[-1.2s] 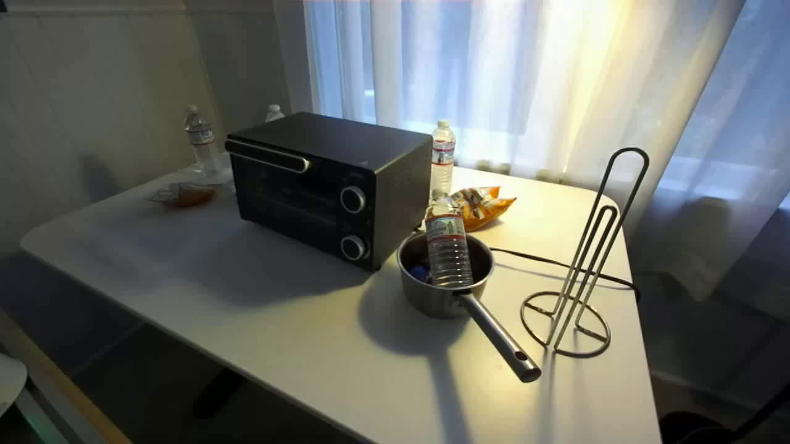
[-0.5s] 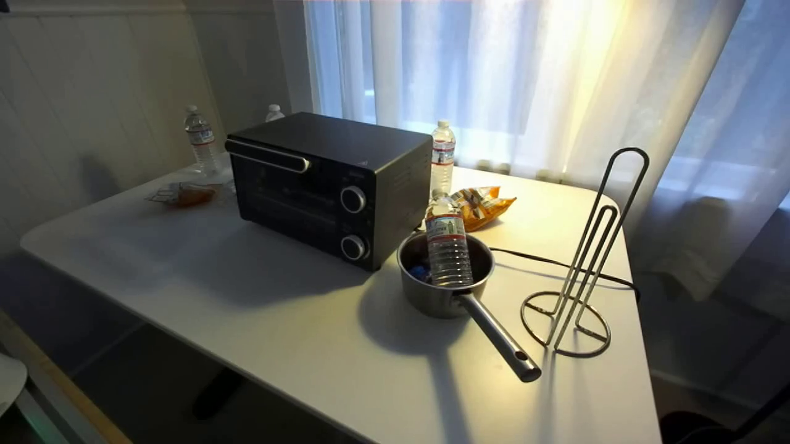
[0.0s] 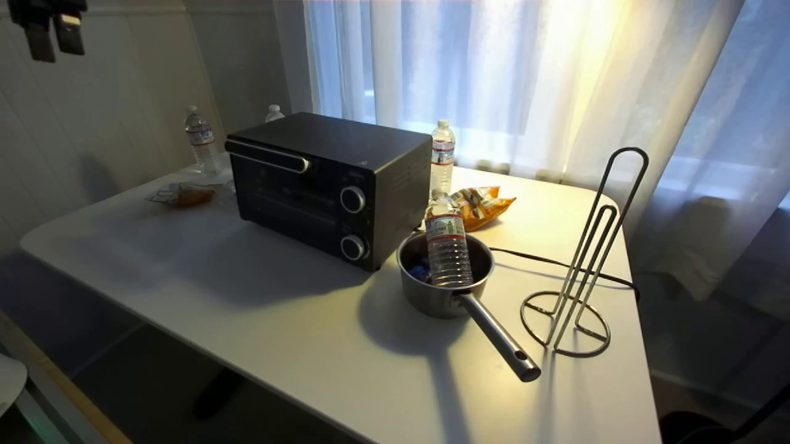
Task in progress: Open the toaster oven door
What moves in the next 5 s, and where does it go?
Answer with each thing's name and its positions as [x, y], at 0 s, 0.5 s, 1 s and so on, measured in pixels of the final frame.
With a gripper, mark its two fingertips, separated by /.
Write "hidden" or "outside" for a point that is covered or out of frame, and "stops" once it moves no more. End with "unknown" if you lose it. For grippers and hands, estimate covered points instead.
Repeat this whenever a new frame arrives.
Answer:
black toaster oven door with glass window: [283, 194] [283, 194] [283, 194] [283, 194] [283, 194] [283, 194] [282, 194] [281, 194] [280, 195] [265, 208] [250, 232]
gripper: [75, 53]/[50, 61] [178, 112]/[167, 109] [235, 110]/[226, 108] [252, 123]/[251, 123] [258, 135]/[258, 135] [256, 139]/[256, 139] [257, 140]/[257, 140] [256, 144]/[256, 144] [250, 148]/[250, 148] [214, 184]/[213, 184] [195, 228]/[195, 228]

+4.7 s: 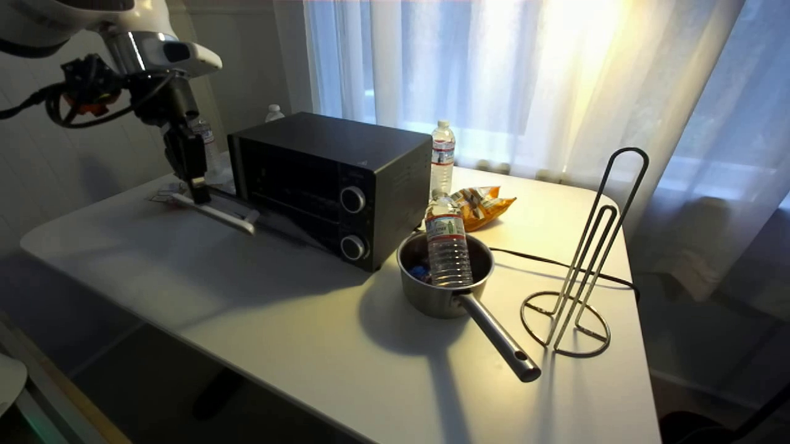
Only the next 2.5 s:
black toaster oven door with glass window: [258, 217] [248, 239] [246, 255] stops
gripper: [205, 202]/[205, 202] [193, 236]/[193, 236] [191, 247]/[191, 247] [215, 201]/[214, 201] [235, 138]/[226, 134] [253, 116]/[230, 107]

